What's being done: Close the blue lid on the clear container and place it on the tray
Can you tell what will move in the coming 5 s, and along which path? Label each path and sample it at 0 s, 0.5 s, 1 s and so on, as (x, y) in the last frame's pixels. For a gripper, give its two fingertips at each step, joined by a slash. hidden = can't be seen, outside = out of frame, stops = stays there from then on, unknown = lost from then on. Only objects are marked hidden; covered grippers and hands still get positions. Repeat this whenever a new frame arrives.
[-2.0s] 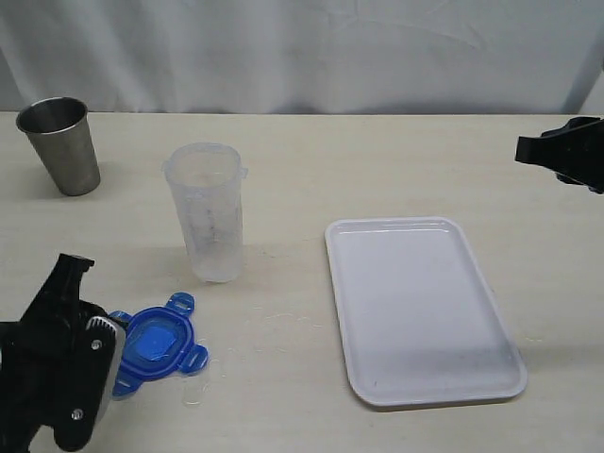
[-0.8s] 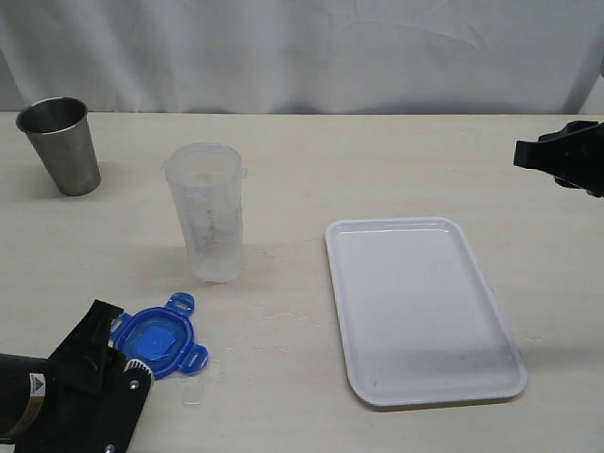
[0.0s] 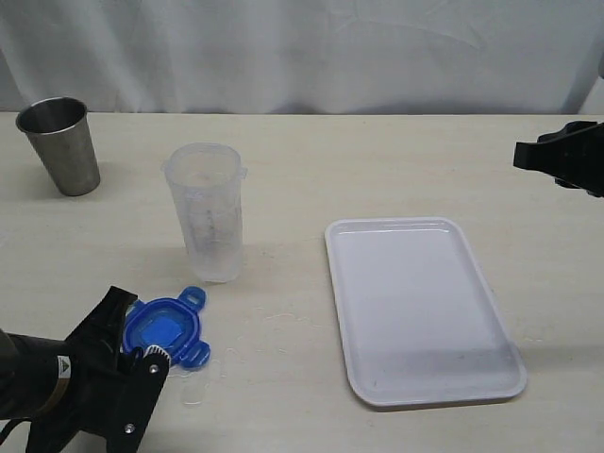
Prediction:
blue lid: (161, 330) (126, 310) (106, 276) (92, 224) (96, 252) (124, 350) (124, 350) (124, 350) (125, 350) (125, 351) (120, 357)
left gripper: (126, 347)/(135, 355) (89, 313)/(93, 321) (67, 265)/(69, 275) (50, 201)/(53, 210) (33, 124)/(30, 137) (79, 168)/(62, 191) (115, 313)/(101, 336) (75, 328)/(69, 345) (89, 335)/(84, 355) (97, 336)/(91, 352) (95, 340)/(91, 352)

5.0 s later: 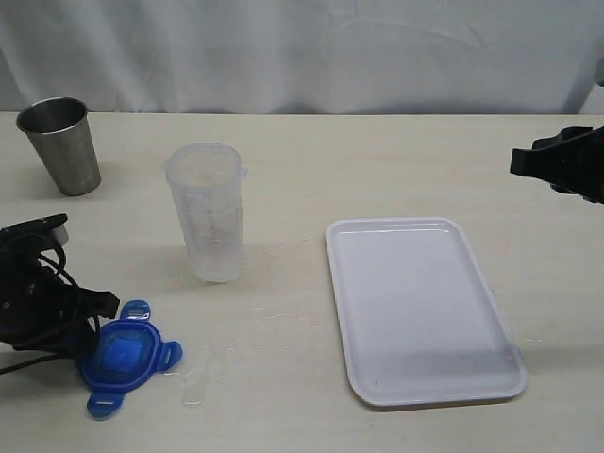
blue lid: (120, 357) (100, 271) (77, 171) (129, 90) (179, 66) (200, 101) stops
left gripper: (95, 340)/(91, 352) (80, 252)/(75, 266) (58, 159)/(54, 174) (106, 72)/(100, 85) (157, 41)/(151, 53) (184, 74)/(179, 86) stops
right gripper: (533, 143)/(539, 150) (532, 141)/(538, 149) (530, 138)/(536, 146) (525, 125)/(509, 136) (492, 108)/(464, 125) (402, 86)/(379, 111) (308, 72)/(288, 103) (251, 75)/(237, 102) (243, 81)/(233, 101) (239, 84)/(232, 100) (240, 84)/(233, 99)

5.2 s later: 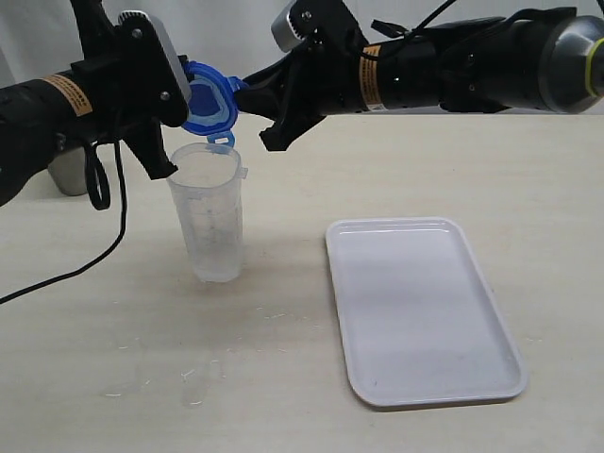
blue lid: (202, 99) (211, 100) (218, 75) (224, 65) (228, 63) (224, 90) (216, 113) (208, 129) (204, 139) (202, 146) (201, 152)
left gripper: (188, 72)/(181, 83) (185, 51)/(175, 100) (163, 18)/(142, 61) (79, 81)/(63, 116) (10, 139)/(0, 166) (3, 171)/(0, 196) outside outside outside outside outside
right gripper: (240, 84)/(234, 98) (247, 84)/(243, 94) (257, 59)/(253, 69) (256, 48)/(253, 58) (253, 47)/(251, 57) (244, 86)/(242, 95) (234, 116)/(233, 126) (223, 137)/(222, 146) (216, 152)/(214, 162) (210, 164)/(209, 174) (206, 174)/(205, 183)

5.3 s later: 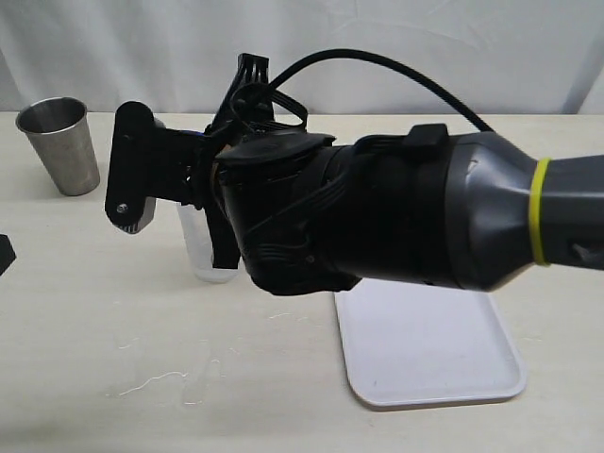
left gripper: outside outside outside outside outside outside outside (75, 192)/(76, 200) (160, 202)/(162, 209) (173, 205)/(176, 211) (170, 197)/(172, 204)
right gripper: (203, 180)/(203, 190) (199, 184)/(199, 193) (197, 186)/(197, 195) (196, 188)/(196, 200) (197, 182)/(196, 211) (198, 175)/(196, 223) (219, 145)/(221, 172) (250, 99)/(254, 110) (257, 115)/(261, 127) (254, 128)/(259, 139) (252, 146)/(259, 159)

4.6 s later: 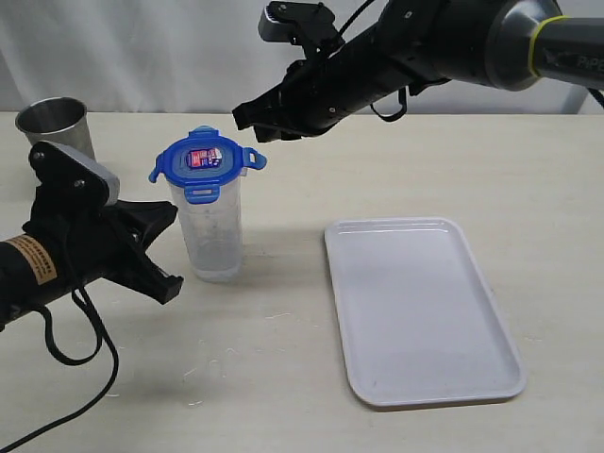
blue lid: (205, 160) (204, 161) (204, 163) (204, 163) (204, 163) (203, 163) (203, 163) (203, 163) (203, 163) (206, 166) (209, 175)
clear plastic container: (208, 213) (208, 213) (208, 213) (208, 213) (208, 213) (208, 213) (208, 213) (208, 213) (208, 213) (210, 216) (213, 226)
left gripper: (174, 205)/(176, 211) (169, 196)/(172, 203) (169, 194)/(172, 201) (169, 195)/(172, 202) (169, 197)/(172, 204) (171, 207)/(174, 214) (174, 214)/(212, 241) (182, 214)/(242, 250) (194, 203)/(255, 233) (196, 201)/(255, 229) (201, 211)/(251, 242)
right gripper: (254, 129)/(259, 141) (252, 149)/(259, 161) (250, 159)/(257, 170) (258, 147)/(263, 158) (226, 118)/(231, 128) (202, 161)/(209, 171) (202, 161)/(209, 171) (202, 161)/(209, 171) (202, 161)/(209, 171) (203, 163)/(210, 172) (210, 172)/(218, 181)

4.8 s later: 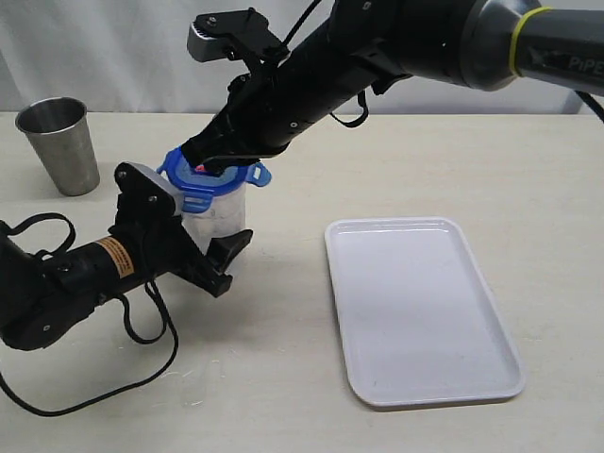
blue lid: (209, 169) (209, 184) (209, 199) (208, 211) (204, 217) (200, 213) (197, 206) (194, 200) (200, 197) (209, 196) (217, 194)
clear plastic container: (212, 218) (215, 237) (217, 256) (217, 268) (215, 271) (210, 266) (206, 259) (201, 252) (204, 251) (209, 250) (213, 250)
left gripper: (196, 204)/(252, 232) (207, 222)/(249, 258) (218, 240)/(246, 284) (224, 252)/(244, 300) (222, 253)/(242, 301) (220, 247)/(239, 292) (218, 240)/(236, 281) (216, 234)/(234, 270) (220, 234)/(237, 271) (226, 237)/(242, 275) (230, 239)/(247, 278)
right gripper: (205, 164)/(212, 174) (219, 183)/(227, 193) (232, 202)/(242, 211) (237, 222)/(247, 232) (229, 245)/(239, 255) (225, 243)/(235, 253) (222, 235)/(232, 245) (220, 226)/(229, 237) (213, 226)/(223, 237) (205, 227)/(215, 239) (206, 213)/(217, 226)

